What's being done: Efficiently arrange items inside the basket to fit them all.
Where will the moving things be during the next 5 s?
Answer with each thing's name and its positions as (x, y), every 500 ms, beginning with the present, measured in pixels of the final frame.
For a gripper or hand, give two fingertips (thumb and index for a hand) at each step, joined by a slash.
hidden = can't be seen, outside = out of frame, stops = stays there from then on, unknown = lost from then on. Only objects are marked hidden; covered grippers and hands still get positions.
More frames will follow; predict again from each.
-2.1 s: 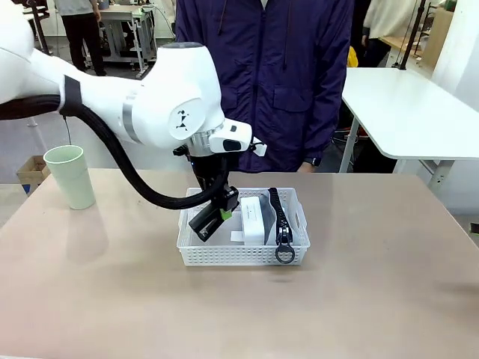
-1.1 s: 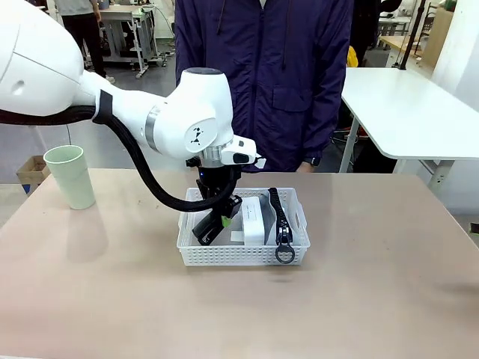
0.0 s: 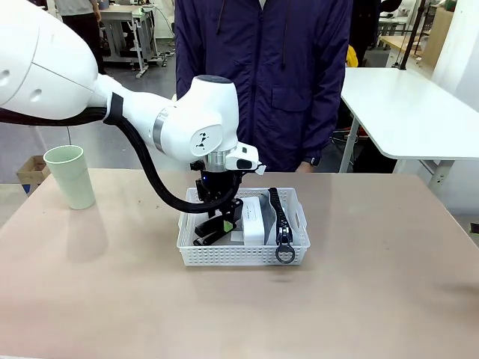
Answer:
black stapler: (215, 230) (215, 230) (215, 230) (215, 230) (219, 229) (235, 228) stops
hand on the left: outside outside outside (228, 160)/(232, 170) (220, 196)/(212, 209) (227, 206)/(220, 224) (226, 198)/(221, 219) (210, 161)/(204, 166) (201, 183)/(195, 193) (184, 183)/(179, 193) (184, 183)/(178, 192)
hand on the right: (293, 183)/(297, 193) (281, 176)/(284, 186) (262, 163)/(263, 174) (243, 150)/(242, 162) (195, 212)/(188, 228) (216, 222)/(218, 239) (238, 209)/(241, 225) (278, 160)/(284, 166) (269, 178)/(274, 188) (273, 178)/(278, 188) (270, 179)/(275, 189)
robot's left gripper: (228, 229)/(214, 217) (232, 223)/(210, 207) (199, 165)/(171, 165) (56, 126)/(34, 152) outside outside outside outside outside outside (1, 126)/outside

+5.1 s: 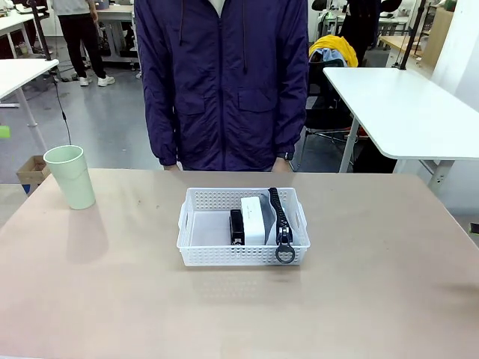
hand on the left: (184, 182)/(178, 192) (194, 182)/(188, 192) (205, 182)/(199, 192) (208, 182)/(202, 192) stops
hand on the right: (269, 179)/(274, 189) (275, 180)/(279, 190) (288, 181)/(292, 191) (293, 182)/(297, 192) stops
robot's left gripper: (8, 134)/outside (11, 189)/(15, 167) (25, 196)/(29, 176) (30, 202)/(34, 182) (45, 208)/(44, 192) (60, 210)/(58, 194) (70, 204)/(68, 188) (77, 199)/(75, 182) (77, 188)/(75, 171) (75, 182)/(76, 165) (76, 181)/(77, 165)

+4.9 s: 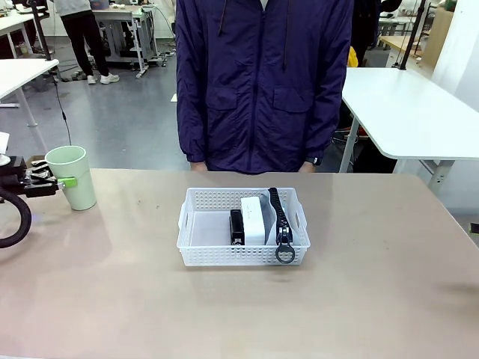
light green cup: (73, 177) (65, 177) (41, 171) (39, 174) (46, 184) (86, 193) (134, 191) (175, 186) (177, 184) (188, 192) (202, 198)
robot's left gripper: (79, 176)/(79, 169) (76, 173)/(76, 171) (36, 174)/(43, 161) (37, 174)/(48, 164) (35, 175)/(46, 165) (80, 188)/(89, 178) (165, 178)/(157, 176) (197, 178)/(174, 181) (196, 176)/(172, 180) (205, 183)/(174, 192) (225, 182)/(192, 191)

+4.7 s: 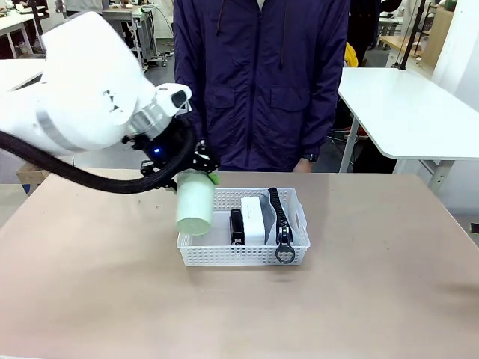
light green cup: (196, 197) (206, 198) (209, 208) (211, 217) (212, 221) stops
robot's left gripper: (217, 181)/(184, 192) (227, 187)/(194, 194) (228, 207)/(196, 210) (231, 216)/(199, 219) (230, 220)/(198, 222) (232, 217)/(198, 220) (234, 211)/(200, 215) (233, 165)/(196, 176) (115, 138)/(97, 162) outside/(19, 198) outside/(19, 209)

